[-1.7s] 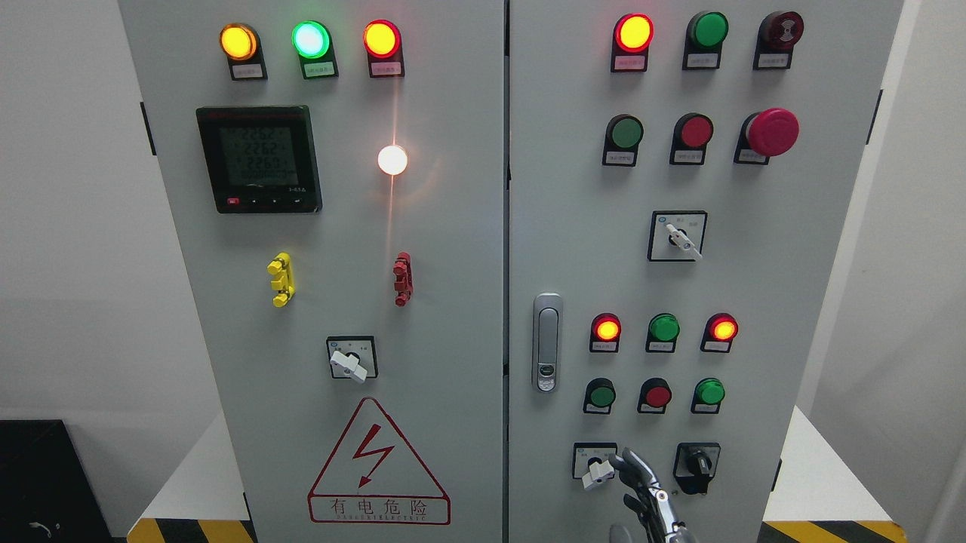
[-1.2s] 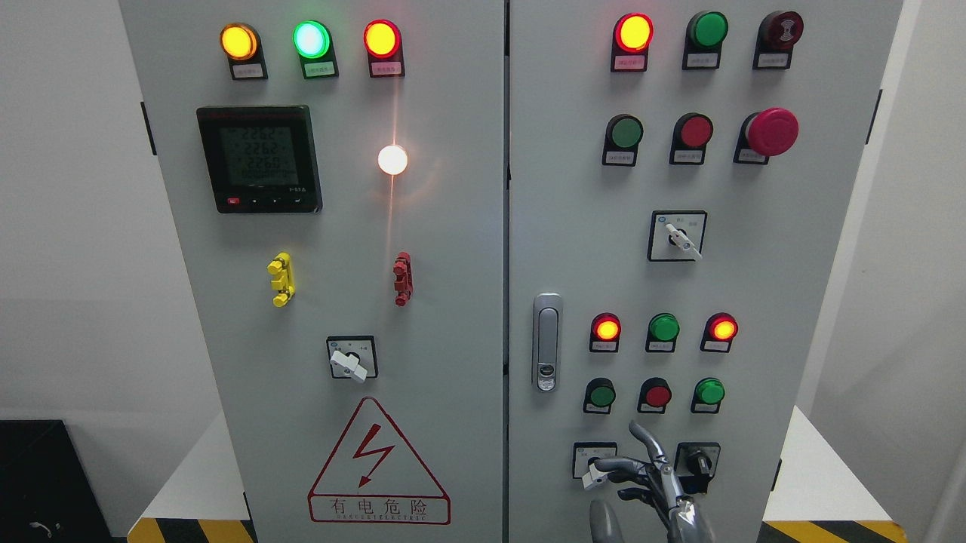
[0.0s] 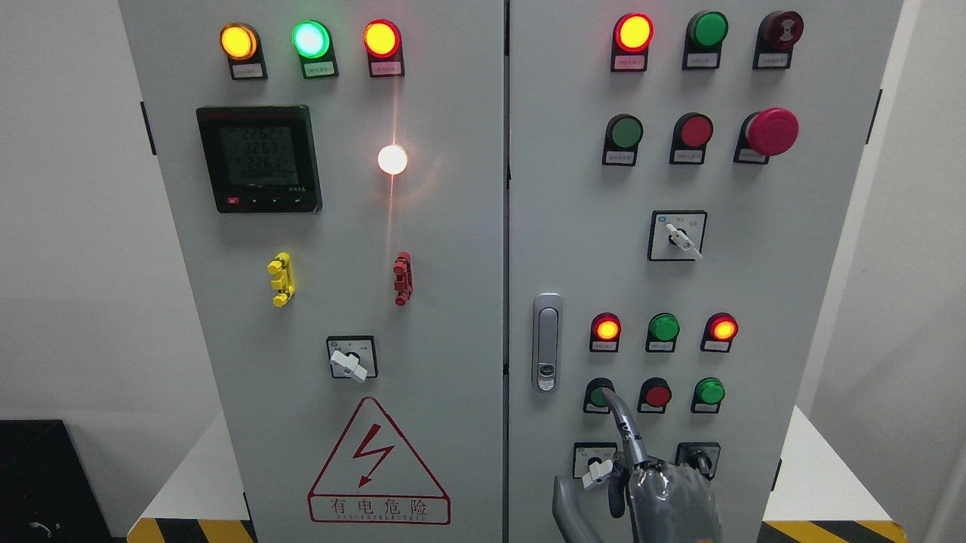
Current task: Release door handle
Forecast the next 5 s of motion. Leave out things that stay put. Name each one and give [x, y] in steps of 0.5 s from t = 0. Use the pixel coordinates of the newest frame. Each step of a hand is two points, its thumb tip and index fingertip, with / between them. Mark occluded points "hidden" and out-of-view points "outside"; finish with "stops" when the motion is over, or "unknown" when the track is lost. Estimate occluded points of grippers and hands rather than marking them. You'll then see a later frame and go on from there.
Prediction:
grey five-fingered robot hand: [562, 478]/[605, 391] [542, 462]/[580, 377] [533, 455]/[568, 373] [525, 454]/[554, 374] [518, 456]/[545, 374] [518, 453]/[545, 372] [519, 450]/[545, 369] [519, 446]/[545, 367] [519, 449]/[545, 367] stops

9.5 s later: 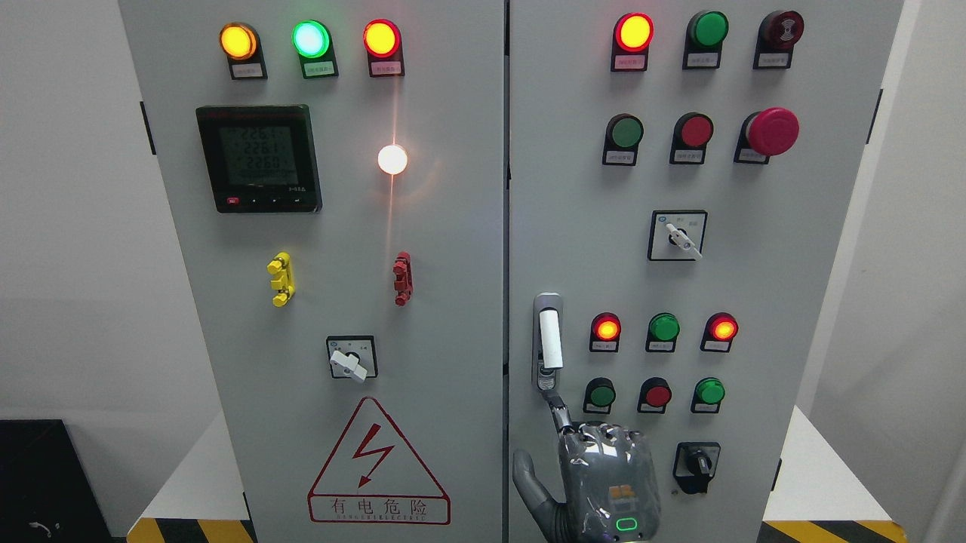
grey five-fingered robot hand: [519, 451]/[545, 385] [521, 448]/[548, 395] [527, 465]/[554, 425] [523, 497]/[553, 467] [528, 506]/[573, 503] [539, 500]/[592, 522] [544, 458]/[601, 484] [546, 428]/[606, 450] [547, 409]/[607, 431] [546, 394]/[604, 416] [539, 382]/[596, 401]

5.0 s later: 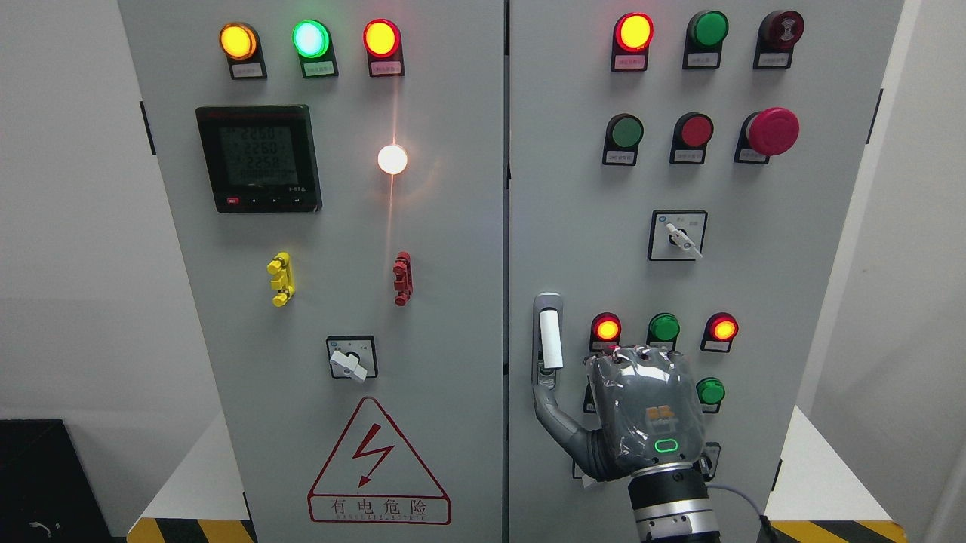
grey five-fingered robot hand: [539, 382]/[596, 401] [533, 373]/[590, 389] [532, 369]/[588, 385] [531, 365]/[586, 382] [533, 363]/[586, 380] [535, 362]/[587, 379] [536, 360]/[589, 378] [537, 360]/[590, 377] stops

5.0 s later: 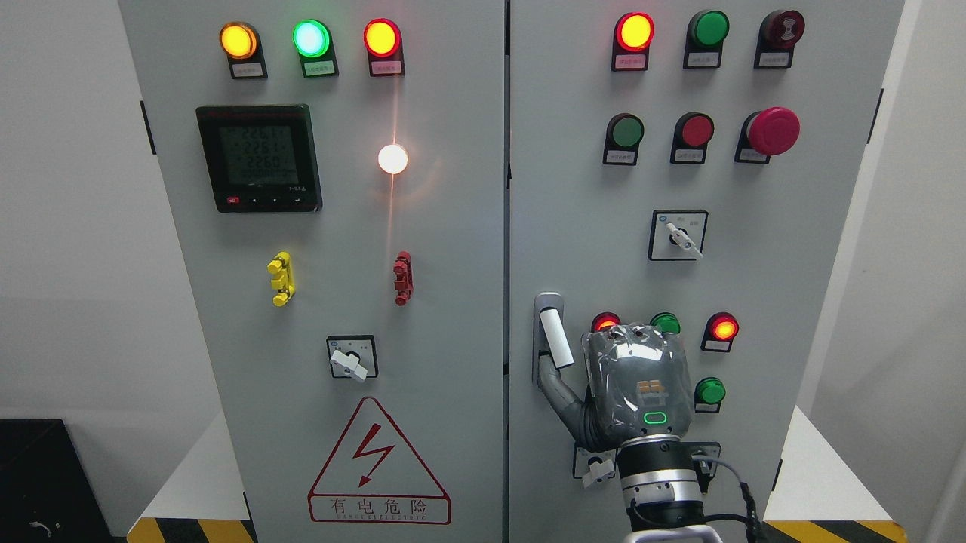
grey five-fingered robot hand: [543, 357]/[595, 376] [545, 356]/[595, 376] [546, 356]/[596, 374] [548, 354]/[597, 373] [550, 353]/[598, 373] [552, 352]/[598, 372] [556, 351]/[600, 370] [558, 350]/[602, 370] [561, 348]/[604, 368] stops

